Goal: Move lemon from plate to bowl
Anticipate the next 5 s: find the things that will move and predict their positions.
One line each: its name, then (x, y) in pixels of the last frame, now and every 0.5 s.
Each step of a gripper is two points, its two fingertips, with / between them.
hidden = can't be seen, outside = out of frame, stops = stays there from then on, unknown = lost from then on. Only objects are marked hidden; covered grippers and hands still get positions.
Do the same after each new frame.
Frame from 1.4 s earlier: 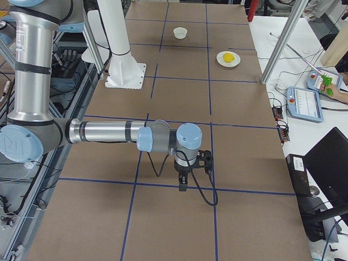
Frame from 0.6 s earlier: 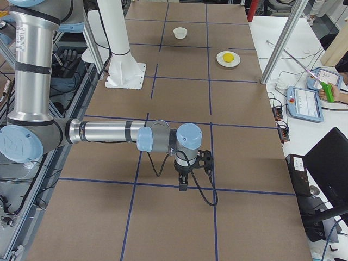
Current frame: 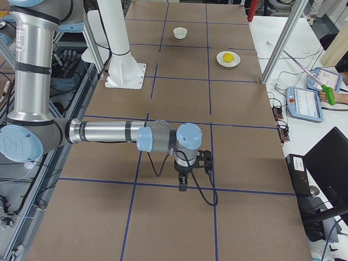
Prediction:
right gripper: outside outside (227, 39)/(229, 33) (227, 44)/(230, 39) (228, 52)/(231, 47) (229, 58)/(231, 52) (228, 60)/(230, 54) (228, 60)/(230, 55) (228, 61)/(229, 56) (227, 61)/(229, 56) (225, 58)/(227, 53)

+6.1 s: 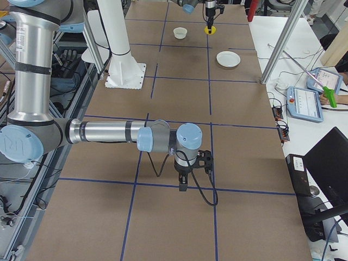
yellow lemon: (210, 30) (198, 27) (189, 25) (185, 28) (181, 30) stops
right gripper: (209, 33)/(210, 29) (198, 30)/(198, 26) (189, 28)/(189, 24) (184, 29)/(185, 25) (180, 30)/(181, 27) (181, 29)/(182, 25) (189, 21)/(190, 17) (196, 15)/(197, 11) outside outside outside

